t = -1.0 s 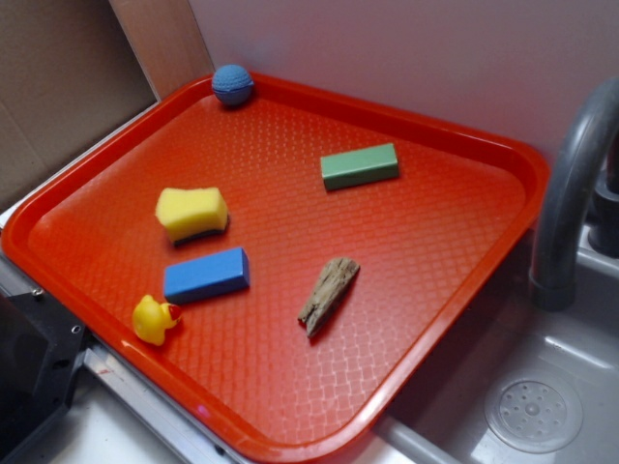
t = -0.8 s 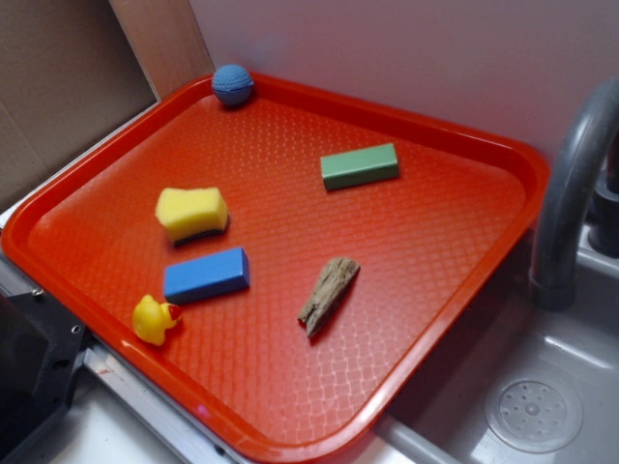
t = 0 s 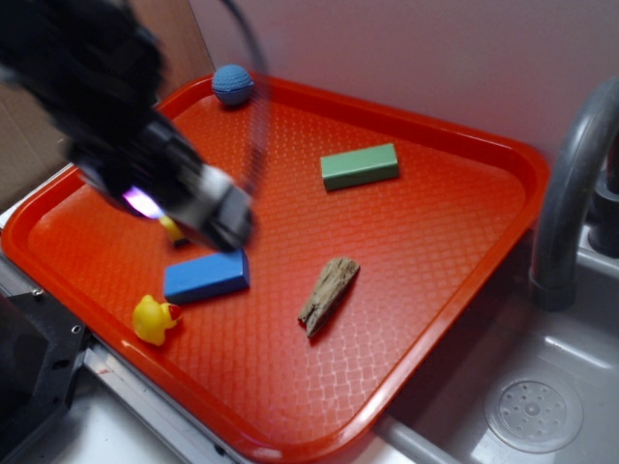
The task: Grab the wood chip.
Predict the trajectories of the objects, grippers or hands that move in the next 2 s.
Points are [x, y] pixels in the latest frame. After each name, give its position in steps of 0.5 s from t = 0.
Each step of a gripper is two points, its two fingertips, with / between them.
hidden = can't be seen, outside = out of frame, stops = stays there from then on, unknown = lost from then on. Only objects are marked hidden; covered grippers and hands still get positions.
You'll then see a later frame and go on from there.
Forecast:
robot's right gripper: [156, 203]/[217, 228] [255, 271]/[328, 300] [288, 291]/[357, 313] [313, 296]/[369, 314] [306, 298]/[341, 312]

